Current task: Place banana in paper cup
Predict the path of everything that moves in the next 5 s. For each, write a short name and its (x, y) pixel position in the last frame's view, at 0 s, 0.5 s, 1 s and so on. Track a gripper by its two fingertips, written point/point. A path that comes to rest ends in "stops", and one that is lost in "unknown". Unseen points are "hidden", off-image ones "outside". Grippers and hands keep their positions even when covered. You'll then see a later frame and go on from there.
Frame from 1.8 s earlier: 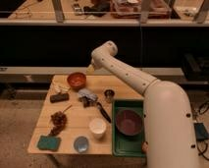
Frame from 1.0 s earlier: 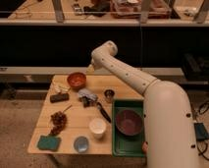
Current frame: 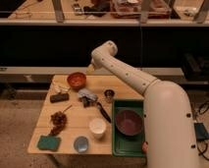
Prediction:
robot's right gripper: (103, 62)/(89, 73) (99, 60)/(85, 73) (79, 60)/(68, 76) (69, 63)/(59, 80) (62, 66)/(51, 82) (62, 69)/(51, 83) (62, 70)/(51, 83) (56, 74)/(45, 88) (53, 76)/(44, 90) (58, 76)/(48, 90) (61, 78)/(52, 91)

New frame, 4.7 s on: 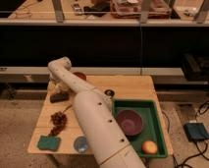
pale peeled banana: (61, 88) (61, 86) (60, 85) (63, 84) (73, 89) (87, 97) (91, 98) (94, 103) (100, 120) (102, 128) (101, 130)
robot's right gripper: (60, 77)/(50, 90) (59, 80)/(53, 90) (55, 82)/(54, 84) (56, 77)/(56, 78) (67, 84)/(67, 85) (83, 90)/(83, 91) (86, 91)/(86, 92) (89, 97)/(89, 98) (94, 115)/(94, 116) (96, 121)/(96, 122) (95, 121)/(95, 123)

